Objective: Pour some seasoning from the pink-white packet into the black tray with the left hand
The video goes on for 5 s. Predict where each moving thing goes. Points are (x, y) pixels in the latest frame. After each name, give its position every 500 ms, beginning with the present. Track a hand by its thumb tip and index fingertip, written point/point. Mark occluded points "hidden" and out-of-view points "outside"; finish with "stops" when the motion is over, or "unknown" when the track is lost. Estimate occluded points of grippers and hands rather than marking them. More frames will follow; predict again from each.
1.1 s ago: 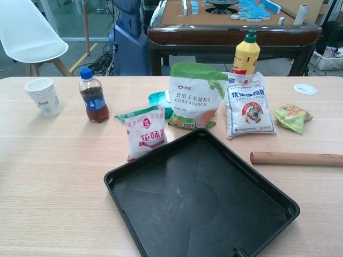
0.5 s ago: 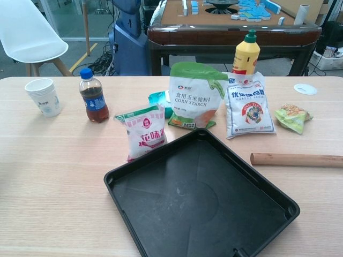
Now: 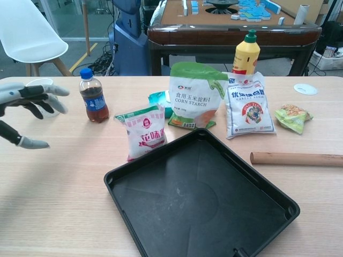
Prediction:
pink-white seasoning packet: (145, 132) (145, 132) (145, 132) (145, 132) (145, 132) (145, 132) (144, 131) (132, 121) (124, 131) (119, 148) (113, 156)
left robot hand: (49, 146)/(69, 93) (92, 151)/(107, 108) (122, 152)/(132, 111) (140, 152)/(146, 114) (151, 154)/(152, 116) (155, 149)/(153, 117) (156, 142)/(152, 117) (140, 134)/(145, 111) (119, 137)/(137, 116) (112, 145)/(130, 130) (106, 151)/(123, 139)

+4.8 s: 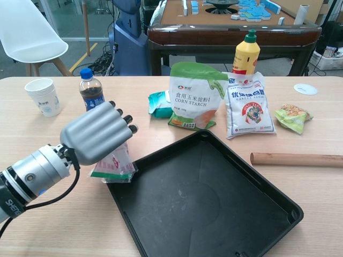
pink-white seasoning packet: (114, 157) (111, 155) (117, 148) (122, 140) (126, 134) (131, 137) (135, 142) stops
left robot hand: (107, 152)/(124, 140) (105, 149)/(121, 137) (117, 156)/(128, 135) (130, 153)/(135, 127) (138, 148)/(139, 121) (140, 149)/(147, 118) (140, 152)/(153, 111) (135, 145)/(150, 99) (113, 130)/(131, 76) (38, 104)/(51, 42) outside

